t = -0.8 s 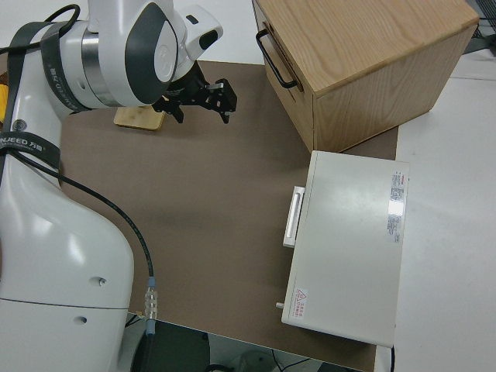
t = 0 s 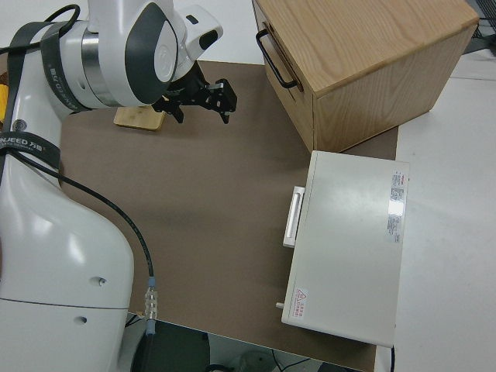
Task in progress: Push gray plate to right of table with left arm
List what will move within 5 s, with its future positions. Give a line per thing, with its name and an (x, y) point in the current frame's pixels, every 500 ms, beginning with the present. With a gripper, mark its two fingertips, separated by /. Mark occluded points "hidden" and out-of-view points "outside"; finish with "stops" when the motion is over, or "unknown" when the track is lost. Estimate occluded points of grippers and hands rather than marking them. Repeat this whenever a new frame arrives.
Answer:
gray plate: hidden hidden hidden hidden hidden hidden hidden hidden hidden (62, 178) (90, 186)
left gripper: outside outside outside outside outside outside outside outside outside (43, 173)/(44, 177) (68, 182)/(69, 185)

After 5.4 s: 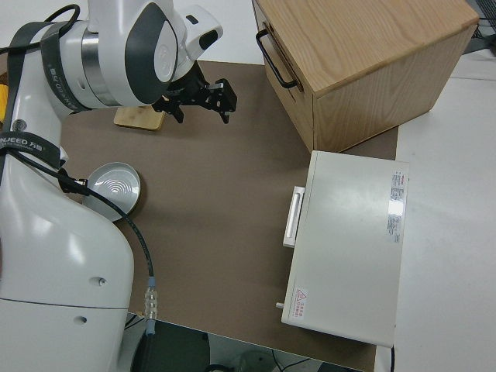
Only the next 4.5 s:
gray plate: (112, 192) (135, 198) (159, 204) (181, 209) stops
left gripper: (88, 188)/(90, 191) (112, 195)/(113, 198) (135, 201)/(136, 205) (157, 207)/(157, 211) (161, 206)/(155, 212) (163, 203)/(151, 212) (132, 185)/(107, 190) outside outside outside

